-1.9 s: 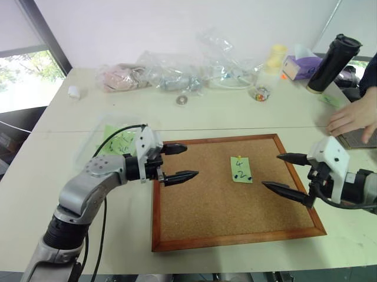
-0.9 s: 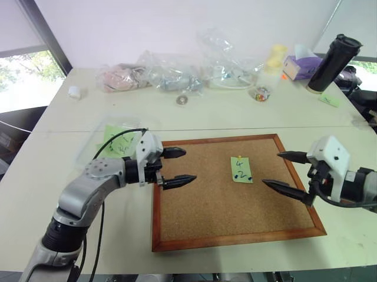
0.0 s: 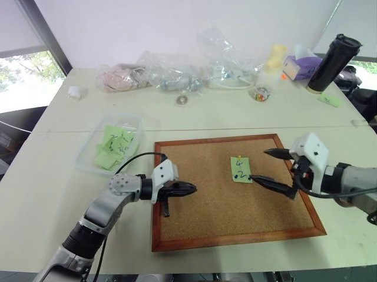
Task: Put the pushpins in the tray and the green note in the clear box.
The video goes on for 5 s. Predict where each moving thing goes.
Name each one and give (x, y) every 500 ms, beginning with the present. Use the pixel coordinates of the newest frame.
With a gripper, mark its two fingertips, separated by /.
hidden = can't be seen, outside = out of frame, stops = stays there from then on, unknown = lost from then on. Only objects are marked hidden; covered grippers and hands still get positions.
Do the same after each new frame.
yellow pushpin: (239, 157) (239, 157) (239, 157) (267, 136) (335, 161) (351, 185) (339, 193) (332, 190) hidden hidden hidden
right gripper: (249, 176)/(264, 152) (234, 162)/(250, 147) (237, 158)/(240, 155) (265, 136)/(269, 134) (333, 161)/(335, 159) (348, 184)/(351, 183) (343, 187)/(360, 189) (317, 180)/(342, 180) (251, 178)/(268, 162) (243, 188)/(259, 171) (244, 187)/(258, 172)

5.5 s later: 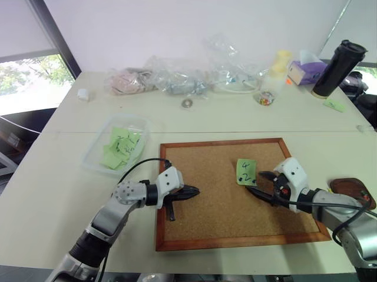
blue pushpin: (254, 181) (285, 179) (324, 176) (363, 184) hidden hidden hidden (359, 185) hidden hidden hidden
dark blue pushpin: (240, 179) (241, 179) (241, 179) (242, 179) (242, 179) (242, 179) (242, 179) (242, 179) (241, 176) (241, 171) (237, 172)
green note marked 4 2: (246, 172) (246, 172) (246, 172) (246, 172) (246, 172) (246, 172) (246, 172) (246, 172) (246, 168) (247, 163) (242, 162)
left gripper: (200, 192)/(199, 189) (200, 192)/(199, 189) (201, 192)/(199, 189) (201, 192)/(200, 189) (201, 192)/(200, 189) (201, 192)/(200, 189) (201, 192)/(200, 189) (201, 192)/(200, 189) (201, 192)/(200, 189) (201, 192)/(200, 189) (211, 184)/(206, 170)
right gripper: (245, 186)/(258, 173) (277, 183)/(287, 172) (320, 178)/(324, 172) (361, 184)/(362, 182) (352, 174)/(363, 175) (344, 164)/(365, 168) (303, 165)/(324, 162) (245, 184)/(260, 168) (236, 181)/(245, 168) (238, 173)/(242, 167) (235, 173)/(237, 169)

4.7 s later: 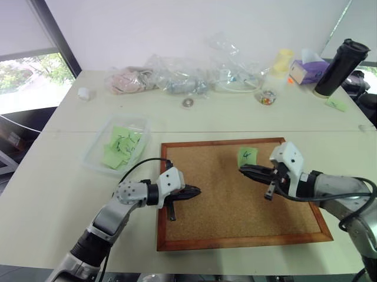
dark blue pushpin: (241, 170) (235, 174) (229, 174) (227, 174) (258, 154) (309, 158) (358, 186) (360, 189) hidden hidden hidden
green note marked 4 2: (247, 161) (239, 163) (234, 163) (234, 165) (229, 170) (227, 174) (232, 175) (230, 176) (225, 171) (199, 149) (152, 146)
left gripper: (201, 192)/(200, 189) (218, 179)/(209, 157) (231, 170)/(220, 151) (232, 163)/(226, 155) (224, 163)/(221, 160) (222, 166)/(219, 163) (226, 167)/(224, 164) (224, 169)/(222, 166) (219, 163)/(217, 160) (194, 142)/(190, 138) (155, 143)/(142, 133)
right gripper: (239, 170)/(241, 167) (232, 175)/(234, 171) (227, 176)/(228, 172) (225, 176)/(226, 172) (256, 155)/(258, 151) (306, 158)/(309, 155) (356, 186)/(358, 184) (341, 187)/(365, 187) (313, 178)/(334, 173) (240, 176)/(252, 154) (232, 175)/(242, 152)

